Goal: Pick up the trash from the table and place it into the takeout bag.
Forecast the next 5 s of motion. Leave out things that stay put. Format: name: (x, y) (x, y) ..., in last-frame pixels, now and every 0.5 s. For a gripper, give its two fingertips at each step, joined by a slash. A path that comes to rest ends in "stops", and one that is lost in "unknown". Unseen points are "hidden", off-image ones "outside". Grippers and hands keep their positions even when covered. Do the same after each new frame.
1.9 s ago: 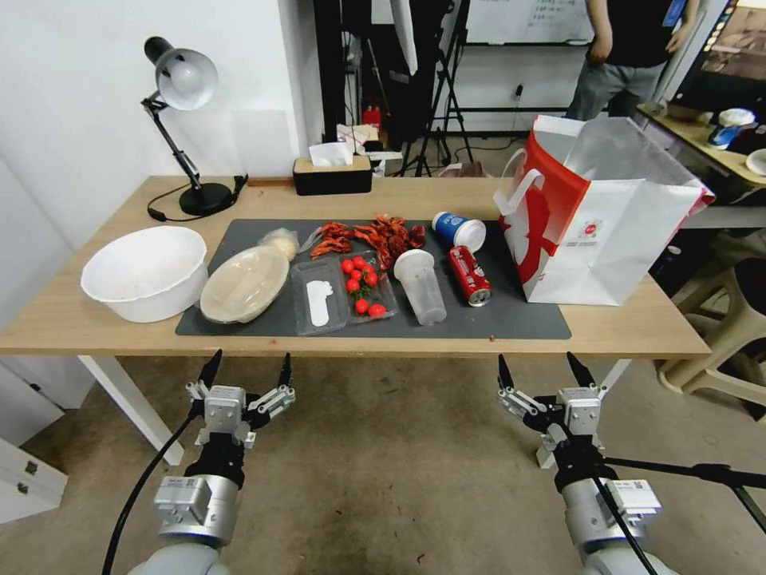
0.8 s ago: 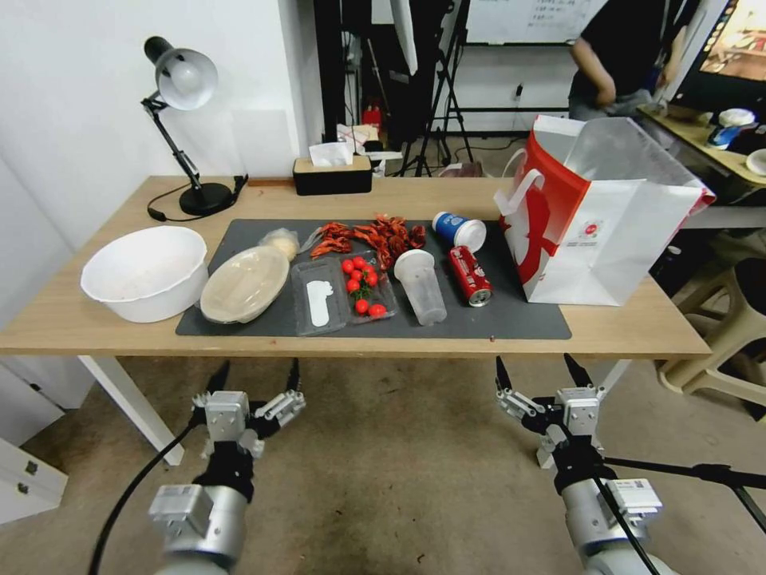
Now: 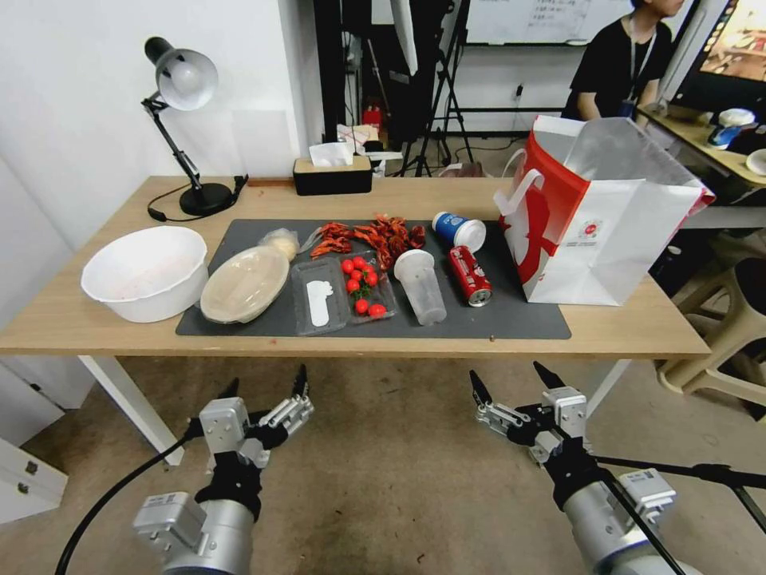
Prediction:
red soda can: (470, 276) (470, 276) (470, 276) (470, 276) (470, 276) (470, 276) (470, 276) (469, 275) (474, 264) (536, 187) (613, 95)
robot's left gripper: (242, 382)/(305, 369) (241, 367)/(303, 364) (242, 368)/(303, 365) (237, 370)/(298, 366) (231, 371)/(293, 366) (225, 373)/(288, 367) (225, 374)/(287, 368) (221, 374)/(284, 368) stops
robot's right gripper: (533, 365)/(472, 374) (563, 334)/(501, 341) (560, 305)/(504, 312) (540, 276)/(490, 286) (511, 273)/(465, 282) (496, 276)/(452, 286) (488, 272)/(444, 279) (483, 275)/(452, 280) (480, 278)/(462, 281) (529, 161)/(505, 167) (586, 104)/(558, 108)

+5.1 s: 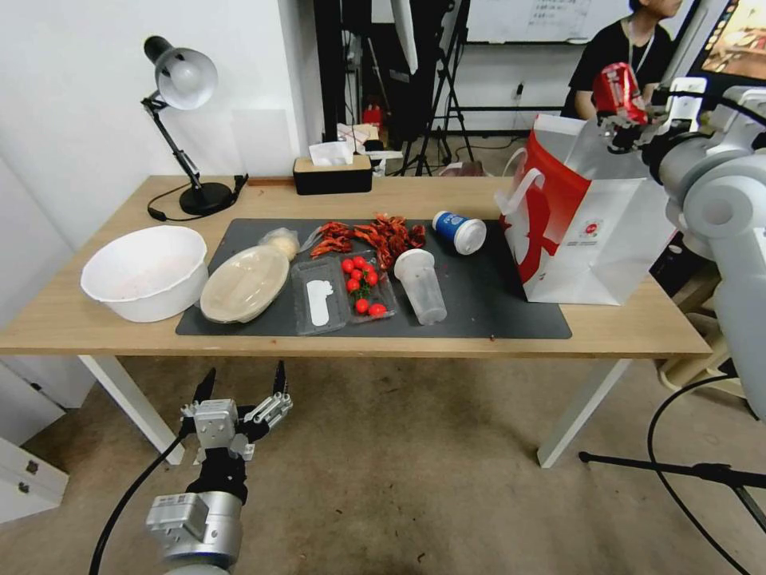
robot's right gripper: (610, 104)/(582, 105) (653, 124)/(595, 119) (627, 111)/(564, 111) (595, 173)/(530, 189) (570, 275)/(508, 284) (561, 350)/(502, 356) (555, 369)/(498, 375) (505, 292)/(453, 301) (464, 269)/(415, 276) (450, 291)/(404, 299) (447, 292)/(408, 299)

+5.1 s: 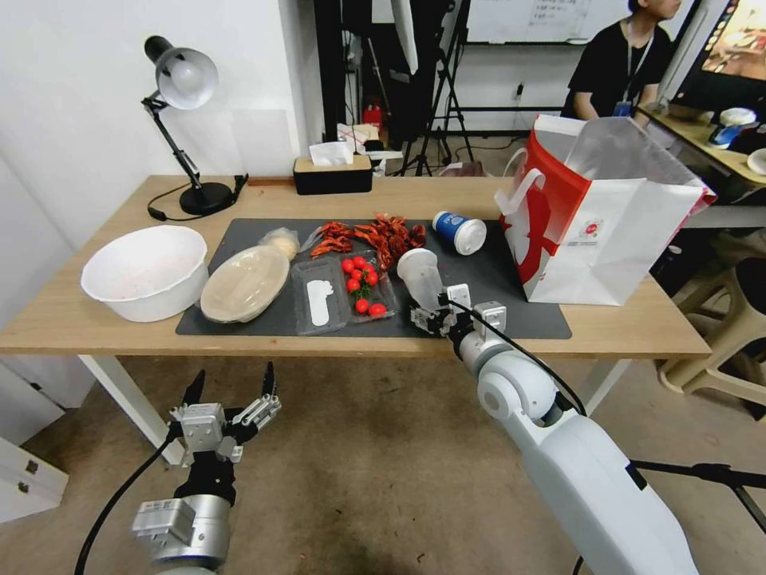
clear plastic cup: (424, 284) (456, 236) (520, 166) (595, 102) (604, 113) hidden hidden hidden hidden hidden hidden
robot's left gripper: (207, 372)/(271, 365) (208, 372)/(273, 365) (207, 370)/(272, 362) (206, 370)/(271, 363) (210, 370)/(275, 364) (208, 368)/(273, 362) (211, 371)/(276, 365) (213, 373)/(277, 368) (213, 374)/(277, 368) (217, 373)/(280, 368) (224, 372)/(287, 369)
robot's right gripper: (444, 294)/(410, 300) (438, 295)/(417, 299) (509, 179)/(482, 184) (605, 127)/(576, 124) (642, 129)/(585, 125) (622, 130)/(559, 127) (578, 145)/(516, 154) (544, 240)/(487, 253) (538, 333)/(480, 342) (535, 359)/(478, 364) (533, 299)/(478, 301)

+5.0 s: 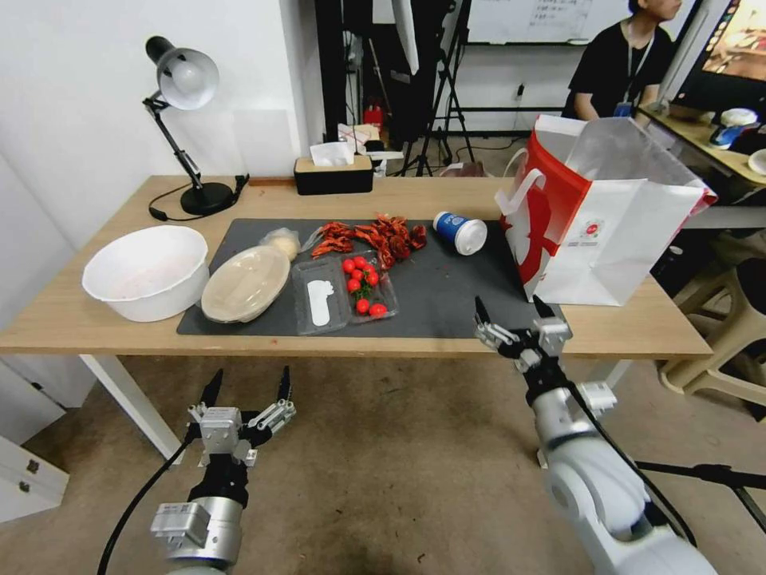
blue and white paper cup: (460, 232) (460, 232) (460, 232) (460, 232) (460, 232) (460, 232) (460, 232) (461, 231) (461, 231) (460, 230) (464, 217)
robot's right gripper: (533, 299)/(478, 301) (516, 246)/(464, 252) (495, 208)/(447, 217) (483, 195)/(439, 204) (481, 192)/(439, 201) (480, 204)/(440, 214) (483, 212)/(443, 222) (485, 223)/(446, 231) (483, 229)/(445, 237) (477, 231)/(449, 236) (481, 214)/(453, 221)

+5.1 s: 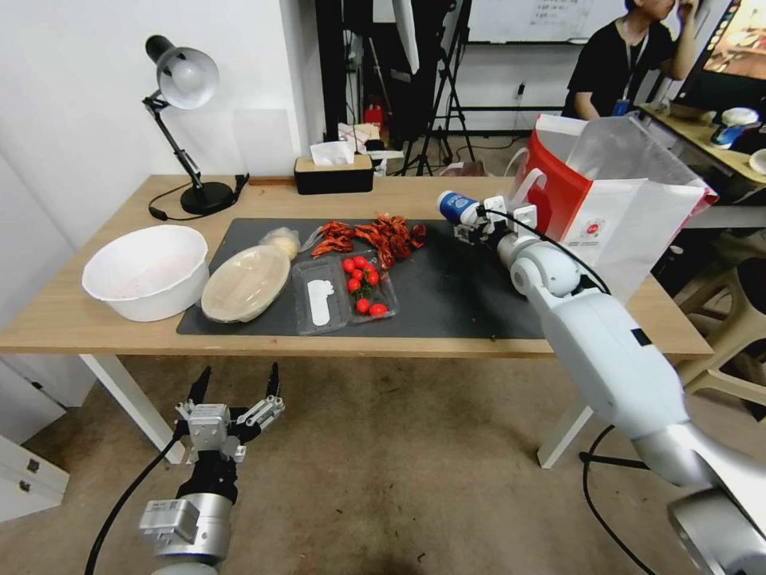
blue and white paper cup: (466, 213) (488, 197) (553, 134) (645, 95) hidden hidden hidden hidden hidden hidden hidden
robot's left gripper: (211, 369)/(275, 365) (214, 371)/(278, 367) (213, 369)/(278, 366) (217, 370)/(281, 367) (215, 371)/(279, 368) (213, 369)/(278, 365) (203, 368)/(270, 363) (205, 369)/(271, 364) (189, 365)/(253, 353) (193, 355)/(242, 333) (204, 342)/(238, 313)
robot's right gripper: (484, 212)/(455, 219) (504, 203)/(470, 213) (608, 117)/(557, 126) (688, 121)/(629, 124) (691, 123)/(616, 131) (659, 113)/(584, 116) (603, 214)/(536, 220) (584, 305)/(523, 309) (551, 371)/(493, 375) (544, 372)/(486, 377) (546, 372)/(487, 377)

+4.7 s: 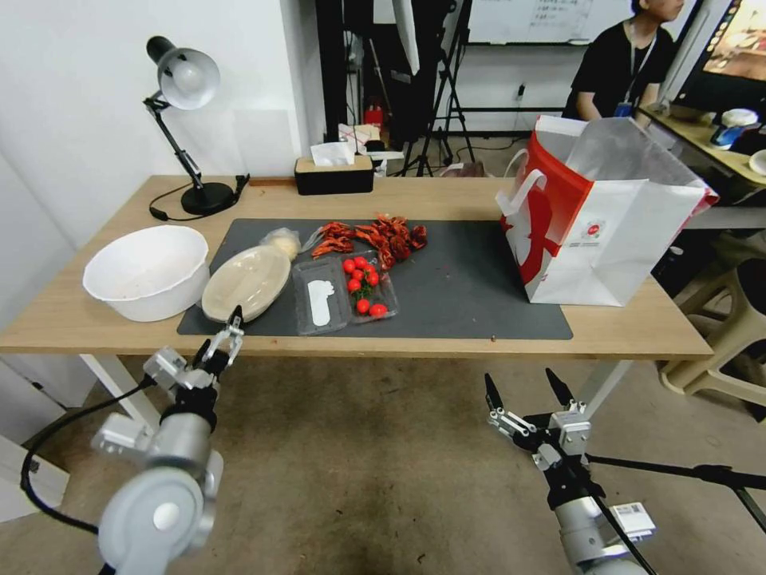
beige oval takeout dish: (245, 284) (245, 284) (245, 284) (261, 277) (263, 243) (288, 180) (361, 125) (436, 121) (514, 119) (592, 117) (614, 129)
robot's left gripper: (195, 352)/(240, 328) (217, 337)/(242, 303) (230, 323)/(245, 295) (242, 307)/(245, 301) (243, 280)/(243, 280) (245, 261)/(246, 260) (263, 213)/(263, 213) (347, 157)/(347, 157) (448, 133)/(448, 133) (560, 128)/(560, 128) (569, 132)/(570, 132)
robot's right gripper: (544, 372)/(486, 378) (545, 370)/(487, 376) (555, 364)/(495, 370) (557, 364)/(496, 371) (555, 362)/(493, 370) (555, 362)/(493, 369) (555, 361)/(493, 368) (550, 368)/(488, 375) (555, 367)/(491, 374) stops

